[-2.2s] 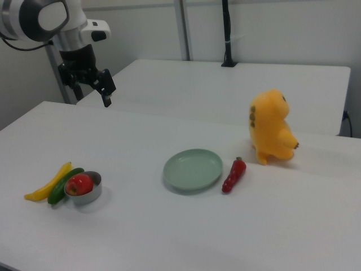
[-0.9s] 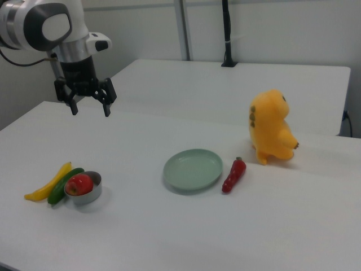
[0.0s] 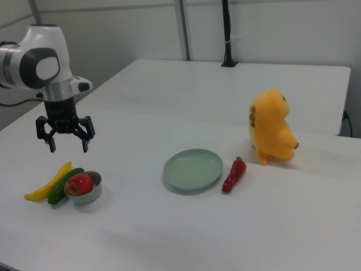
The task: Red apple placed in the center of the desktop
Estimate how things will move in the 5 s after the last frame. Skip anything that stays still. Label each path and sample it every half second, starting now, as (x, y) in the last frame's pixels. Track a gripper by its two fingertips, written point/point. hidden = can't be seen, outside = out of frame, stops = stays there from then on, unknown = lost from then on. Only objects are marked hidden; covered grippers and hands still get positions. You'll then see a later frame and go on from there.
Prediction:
red apple: (80, 187) (80, 187) (80, 187) (80, 187) (80, 187) (80, 187) (81, 183) (83, 175) (87, 170) (97, 174) (107, 178)
gripper: (86, 151)/(57, 152) (86, 171)/(57, 173) (91, 178)/(65, 177) (88, 180)/(63, 178) (89, 182)/(65, 181) (89, 186)/(69, 186) (91, 186)/(72, 185) (92, 178)/(73, 178) (94, 165)/(75, 165) (102, 156)/(83, 152) (114, 169)/(96, 160)

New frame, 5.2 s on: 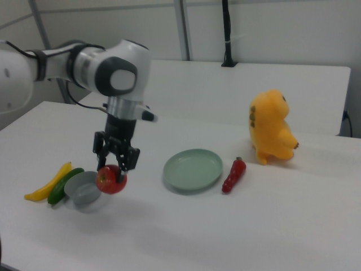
red apple: (111, 180) (121, 188) (131, 196) (140, 204) (138, 205) (136, 206) stops
gripper: (119, 182)/(102, 172) (138, 209)/(124, 197) (141, 212)/(126, 200) (144, 212)/(125, 197) (146, 197)/(126, 183) (136, 151)/(114, 137) (107, 110)/(83, 98) (82, 105)/(59, 94) (102, 111)/(78, 104) (114, 110)/(88, 104) (114, 109)/(88, 104)

